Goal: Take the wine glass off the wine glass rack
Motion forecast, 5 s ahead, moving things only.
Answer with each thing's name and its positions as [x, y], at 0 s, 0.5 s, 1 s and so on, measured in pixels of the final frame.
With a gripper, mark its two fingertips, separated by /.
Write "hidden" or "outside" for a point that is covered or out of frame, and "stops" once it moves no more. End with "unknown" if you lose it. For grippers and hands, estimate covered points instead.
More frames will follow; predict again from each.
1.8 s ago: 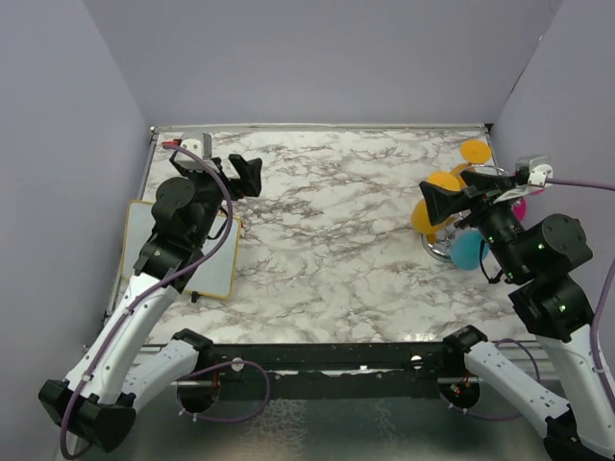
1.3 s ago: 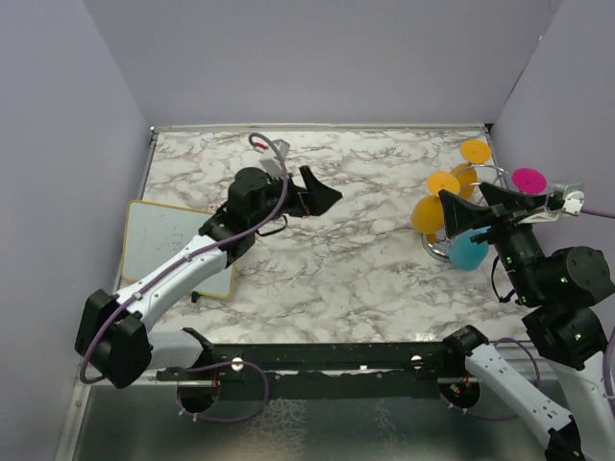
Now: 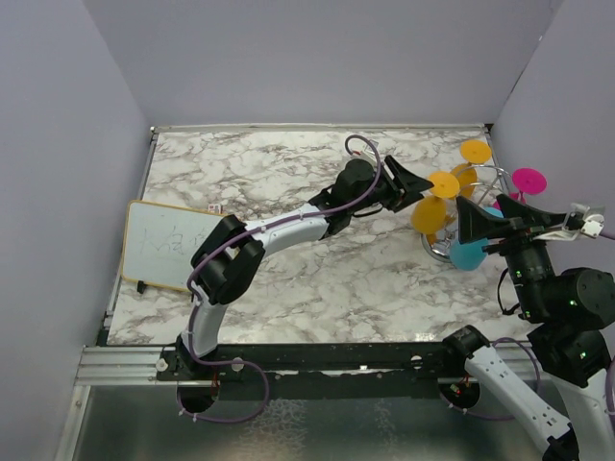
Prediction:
yellow wine glass: [433, 206] [433, 206] [432, 206] [433, 204] [433, 201] [418, 199] [368, 192] [319, 186] [303, 190] [313, 207] [318, 212]
robot's left gripper: [422, 193]/[430, 182] [429, 185]/[433, 180] [431, 184]/[433, 182] [431, 183]/[432, 183] [431, 180]/[431, 179] [420, 184]/[420, 183] [364, 174]/[365, 174] [308, 210]/[308, 211] [307, 234]/[307, 234] [311, 256]/[311, 256] [313, 260]/[314, 261]
robot's right gripper: [460, 195]/[499, 192] [458, 195]/[496, 194] [457, 195]/[496, 194] [457, 195]/[495, 194] [457, 195]/[495, 194] [457, 195]/[494, 194] [453, 195]/[490, 193] [386, 200]/[418, 190] [346, 197]/[367, 181] [324, 206]/[338, 199] [316, 216]/[325, 217]

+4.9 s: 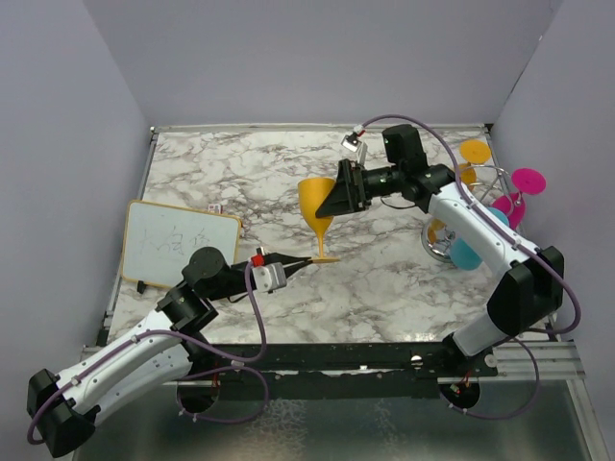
yellow wine glass: [318, 211] [316, 213] [320, 215] [320, 214] [321, 195] [318, 159] [313, 145] stops
robot's left gripper: [313, 260]/[313, 260] [314, 262]/[315, 263] [315, 263]/[315, 264] [313, 259]/[315, 266] [295, 234]/[308, 265] [231, 195]/[266, 214] [224, 194]/[261, 210] stops
robot's right gripper: [316, 215]/[327, 215] [313, 217]/[319, 218] [311, 217]/[317, 219] [311, 218]/[317, 220] [312, 202]/[327, 197] [304, 157]/[327, 149] [302, 142]/[325, 134] [301, 147]/[325, 138] [297, 148]/[322, 139] [296, 150]/[324, 139] [296, 140]/[325, 129]

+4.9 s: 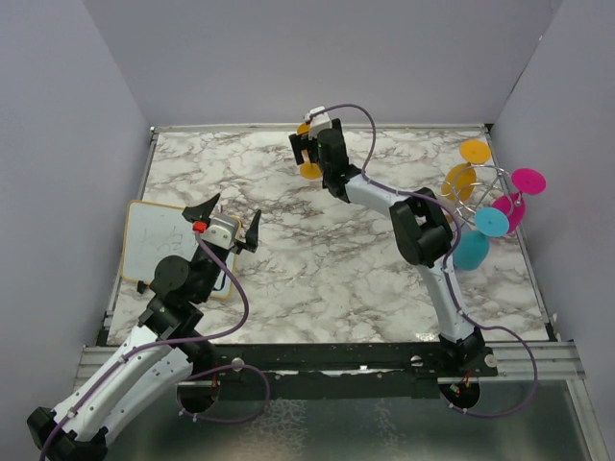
robot's left gripper: [222, 193]/[260, 209] [222, 192]/[260, 209] [232, 194]/[269, 212] [248, 196]/[282, 217] [248, 197]/[283, 219] stops
robot's right gripper: [296, 145]/[324, 134] [306, 103]/[341, 92] [375, 146]/[416, 133] [418, 173]/[464, 168] [426, 185]/[471, 188] [429, 181]/[470, 186] [430, 184]/[460, 186] [433, 182]/[462, 183] [435, 183]/[463, 184] [433, 183]/[457, 184] [433, 179]/[454, 181]

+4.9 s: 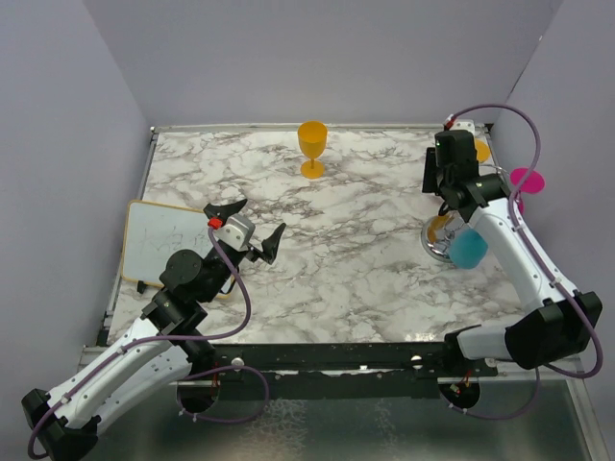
blue wine glass: [475, 239] [472, 236] [468, 232] stops
robot's right gripper: [433, 181]/[454, 182] [434, 175]/[454, 177] [429, 165]/[456, 170] [418, 151]/[457, 153] [442, 166]/[486, 162] [471, 196]/[519, 203] [462, 210]/[505, 221] [463, 204]/[505, 216] [465, 202]/[507, 214] [463, 202]/[503, 214] [463, 202]/[502, 214]

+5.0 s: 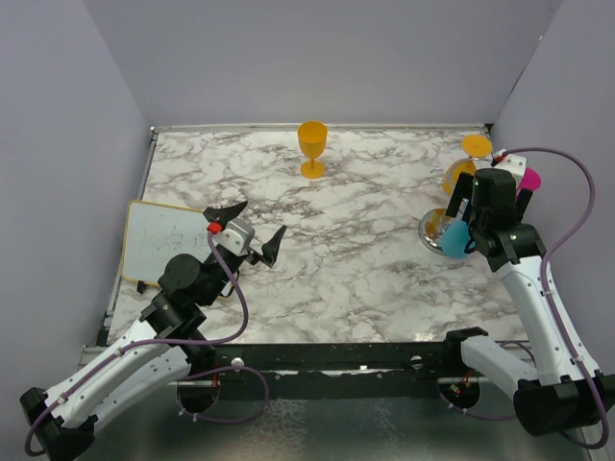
blue wine glass: [466, 230] [462, 231] [460, 232] [462, 234] [465, 242] [464, 244] [422, 241] [388, 231] [360, 223] [354, 221] [352, 224]
robot's left gripper: [250, 201]/[285, 225] [250, 202]/[286, 225] [251, 202]/[286, 226] [251, 202]/[286, 226] [252, 202]/[287, 226] [253, 202]/[288, 226] [261, 205]/[294, 228] [305, 219]/[327, 226] [324, 223]/[334, 221] [329, 229]/[332, 227] [332, 228]/[332, 228]
robot's right gripper: [463, 202]/[502, 214] [465, 202]/[500, 213] [468, 202]/[501, 212] [472, 203]/[504, 213] [473, 212]/[506, 221] [474, 213]/[508, 221] [434, 211]/[463, 211] [407, 190]/[427, 192] [393, 190]/[404, 195] [391, 189]/[398, 196] [392, 193]/[398, 200]

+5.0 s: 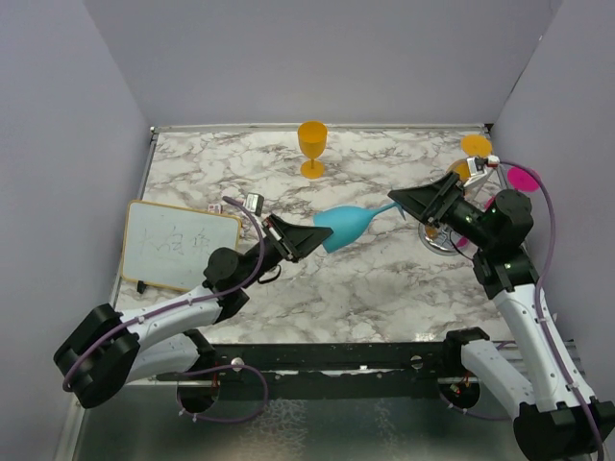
blue wine glass: [353, 224] [348, 225] hidden hidden hidden [309, 179] [311, 179] [313, 183] stops
robot's left gripper: [332, 228]/[332, 228] [326, 231]/[326, 231] [309, 210]/[309, 210] [308, 202]/[308, 202] [322, 190]/[322, 190] [322, 185]/[322, 185] [321, 184]/[322, 184] [318, 175]/[325, 179] [311, 163]/[334, 178] [307, 154]/[335, 175] [308, 175]/[334, 201]
robot's right gripper: [392, 193]/[398, 200] [407, 189]/[427, 191] [481, 190]/[525, 189] [478, 195]/[523, 194] [477, 204]/[522, 202] [474, 208]/[520, 205] [476, 209]/[522, 206] [473, 210]/[518, 208] [472, 209]/[517, 207] [465, 196]/[511, 195] [446, 161]/[491, 162]

